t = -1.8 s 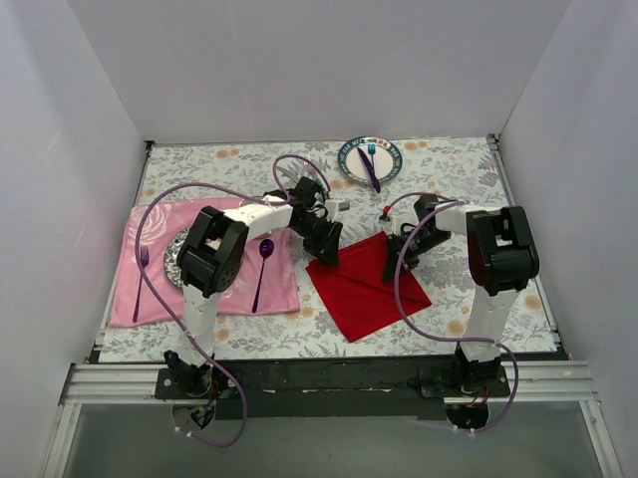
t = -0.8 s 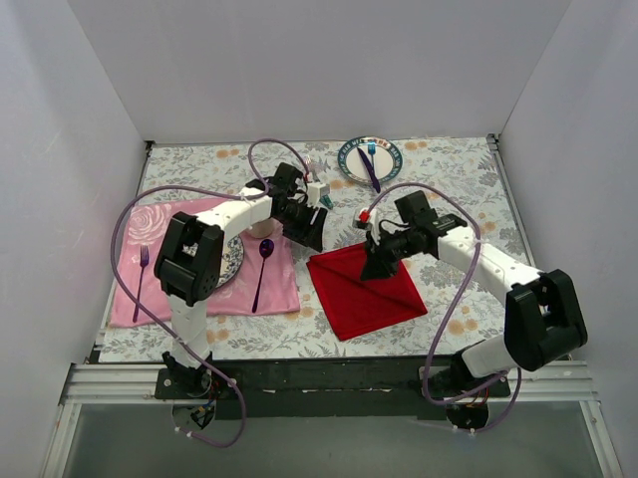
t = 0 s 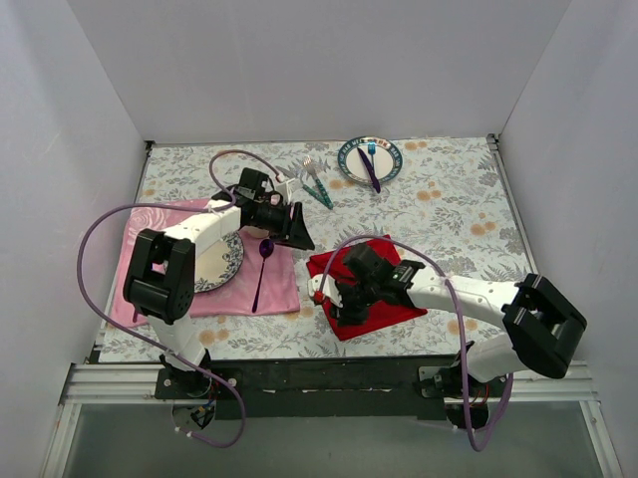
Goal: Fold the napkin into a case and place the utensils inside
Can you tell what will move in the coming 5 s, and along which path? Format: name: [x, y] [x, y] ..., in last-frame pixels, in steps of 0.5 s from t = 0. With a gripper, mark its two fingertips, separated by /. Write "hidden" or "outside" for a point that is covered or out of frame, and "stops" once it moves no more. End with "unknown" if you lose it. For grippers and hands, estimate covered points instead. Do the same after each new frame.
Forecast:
robot's left gripper: [308, 248]/[315, 248] [309, 254]/[317, 252] [308, 252]/[316, 250] [305, 250]/[313, 248] [303, 247]/[311, 245] [303, 267]/[304, 267] [314, 277]/[316, 277] [310, 273]/[312, 273] stops
robot's right gripper: [337, 325]/[335, 314] [340, 334]/[339, 322] [338, 332]/[337, 321] [338, 326]/[338, 326] [339, 328]/[339, 328] [343, 331]/[343, 331] [343, 331]/[343, 331] [343, 331]/[343, 331] [342, 332]/[342, 332] [346, 336]/[346, 336] [345, 337]/[345, 337]

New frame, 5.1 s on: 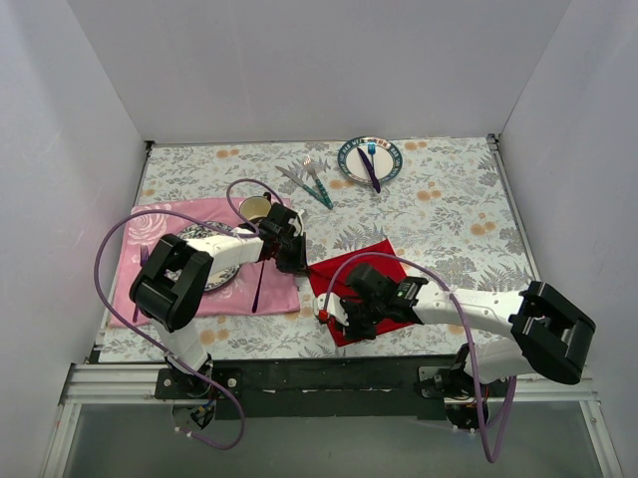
red cloth napkin: [365, 292] [363, 293] [362, 294] [360, 295] [360, 295] [360, 295] [356, 304] stops
robot's left gripper: [307, 273]/[309, 273] [297, 242]/[313, 242] [304, 243]/[320, 246] [313, 248]/[326, 253] [319, 249]/[329, 257] [344, 251]/[346, 261] [364, 257]/[365, 266] [374, 274]/[374, 282] [377, 267]/[378, 279] [380, 259]/[382, 270] [379, 262]/[381, 265]
robot's right gripper: [345, 338]/[345, 338] [336, 337]/[336, 337] [337, 295]/[337, 280] [383, 260]/[388, 251] [383, 251]/[390, 243] [386, 243]/[392, 239] [386, 256]/[386, 255] [387, 258]/[392, 258] stops

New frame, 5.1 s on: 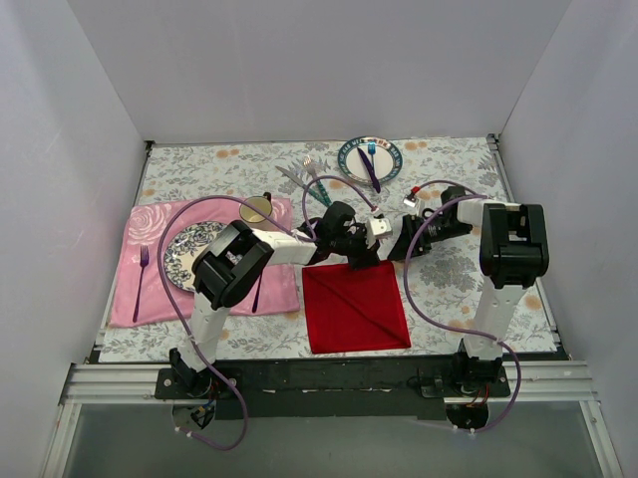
red cloth napkin: [355, 307] [355, 307] [355, 307] [354, 306] [355, 303] [356, 299] [359, 294] [363, 277] [364, 222] [371, 212] [364, 210]
robot's left gripper: [380, 262]/[381, 265] [380, 261]/[381, 262] [380, 261]/[381, 262] [364, 243]/[371, 262] [327, 239]/[331, 261] [328, 252]/[331, 269] [327, 262]/[328, 271] [328, 260]/[328, 261] [336, 189]/[337, 191] [334, 205]/[335, 207] [339, 166]/[341, 168]
robot's right gripper: [387, 259]/[395, 258] [383, 264]/[388, 265] [382, 270]/[385, 271] [384, 274]/[384, 274] [379, 269]/[379, 269] [378, 265]/[378, 265] [380, 259]/[380, 259] [384, 255]/[384, 255] [399, 194]/[399, 194] [401, 203]/[401, 203] [405, 188]/[405, 188]

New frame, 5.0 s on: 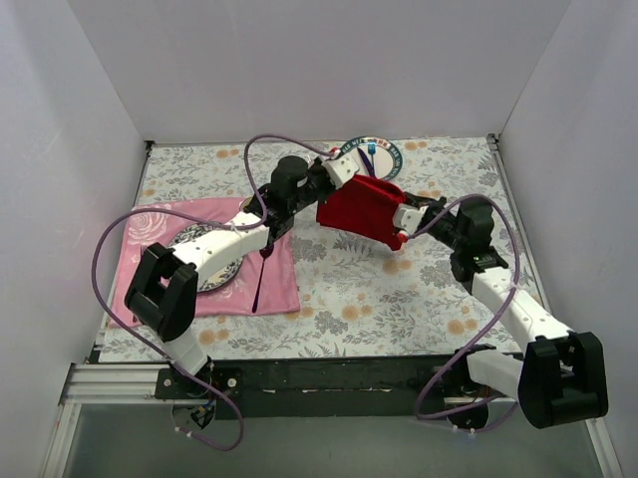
red cloth napkin: [363, 210] [374, 206] [378, 227] [376, 252] [372, 261] [365, 268] [360, 271] [360, 271] [359, 272] stops
robot's left gripper: [338, 170]/[339, 172] [344, 155]/[345, 157] [336, 250]/[337, 252] [336, 274]/[337, 276] [331, 283]/[332, 285] [327, 285]/[331, 303] [317, 227]/[336, 242] [314, 240]/[336, 242] [324, 245]/[343, 244] [348, 230]/[360, 236] [322, 222]/[337, 233]
robot's right gripper: [405, 193]/[405, 193] [413, 160]/[413, 160] [400, 253]/[400, 253] [400, 284]/[400, 284] [406, 307]/[400, 290] [409, 290]/[406, 259] [392, 238]/[394, 234] [383, 260]/[383, 260] [386, 269]/[386, 269] [384, 273]/[384, 273] [384, 279]/[384, 279]

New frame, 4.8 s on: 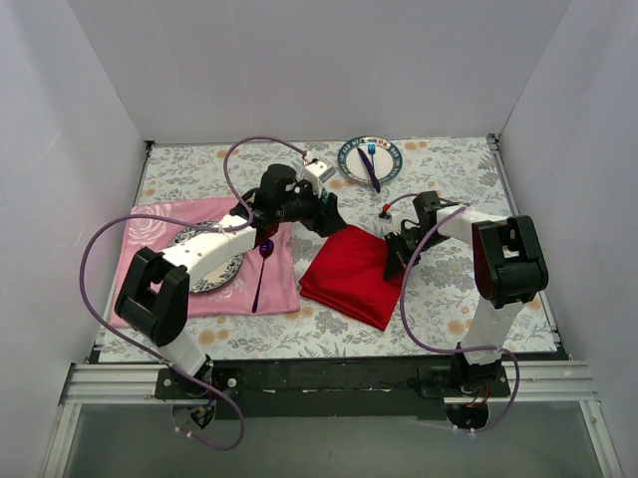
robot's left gripper: [332, 214]/[347, 225] [309, 255]/[319, 268] [297, 271]/[303, 280] [303, 291]/[306, 292] [303, 285]/[318, 284] [307, 287]/[322, 284] [307, 293]/[322, 289] [305, 293]/[320, 288] [305, 292]/[320, 288] [305, 269]/[324, 266] [318, 282]/[321, 282]
robot's right gripper: [384, 277]/[384, 277] [382, 262]/[383, 262] [370, 287]/[371, 279] [370, 323]/[370, 313] [373, 320]/[373, 318] [374, 320]/[374, 320] [374, 320]/[374, 320] [376, 321]/[376, 321] [380, 325]/[380, 325] [381, 333]/[380, 321] [373, 311]/[373, 306]

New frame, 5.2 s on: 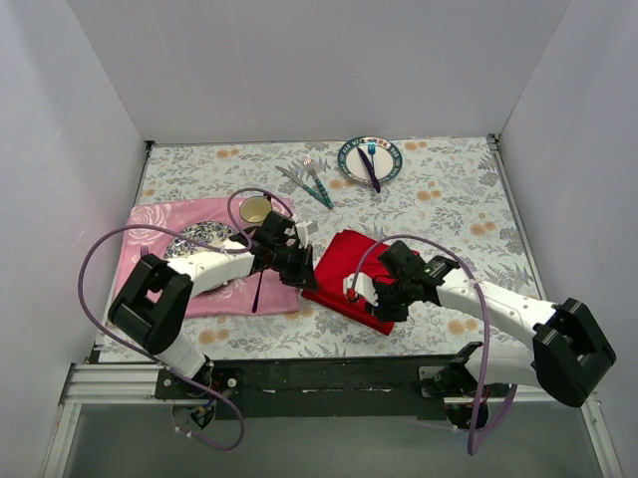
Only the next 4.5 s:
red cloth napkin: [362, 281] [362, 281] [362, 281] [362, 281] [361, 285] [358, 291] stops
robot's left gripper: [317, 289]/[319, 289] [312, 297]/[314, 297] [320, 272]/[323, 274] [321, 275]/[323, 278] [323, 299]/[324, 301] [323, 322]/[325, 326] [319, 230]/[329, 240] [315, 237]/[330, 245] [313, 234]/[329, 242] [309, 231]/[327, 240]
robot's right gripper: [380, 321]/[379, 318] [380, 326]/[380, 324] [375, 286]/[376, 279] [401, 280]/[404, 276] [396, 276]/[398, 273] [386, 281]/[389, 275] [396, 245]/[404, 237] [397, 251]/[408, 245] [395, 252]/[398, 250] [395, 251]/[395, 251]

